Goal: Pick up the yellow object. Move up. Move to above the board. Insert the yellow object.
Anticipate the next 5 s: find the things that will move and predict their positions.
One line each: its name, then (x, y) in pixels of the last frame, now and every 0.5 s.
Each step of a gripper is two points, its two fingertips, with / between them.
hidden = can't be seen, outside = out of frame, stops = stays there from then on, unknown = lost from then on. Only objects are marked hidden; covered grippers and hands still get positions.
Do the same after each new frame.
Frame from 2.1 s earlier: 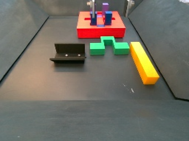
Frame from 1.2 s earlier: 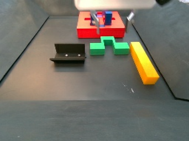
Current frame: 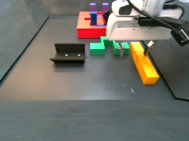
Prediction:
long yellow bar: (144, 62) (144, 62) (144, 62) (144, 62) (143, 62) (142, 62) (140, 61) (141, 59) (147, 44) (159, 14) hidden
gripper: (122, 55)/(144, 55) (127, 56)/(149, 55) (129, 58)/(150, 57) (128, 61)/(150, 60) (134, 61)/(143, 60) (132, 60)/(142, 59) (132, 59)/(142, 59) (132, 58)/(141, 58) (135, 43)/(146, 43) (150, 0)/outside outside

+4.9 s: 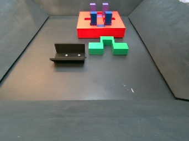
long yellow bar: hidden hidden hidden hidden hidden (98, 2) (100, 5) (100, 6) (100, 7) (100, 8) (101, 13)
gripper: outside outside outside outside outside (94, 1)/(102, 1) (95, 2)/(102, 2) (95, 4)/(103, 4) (95, 5)/(102, 5) (95, 7)/(103, 7) (96, 12)/(103, 11)

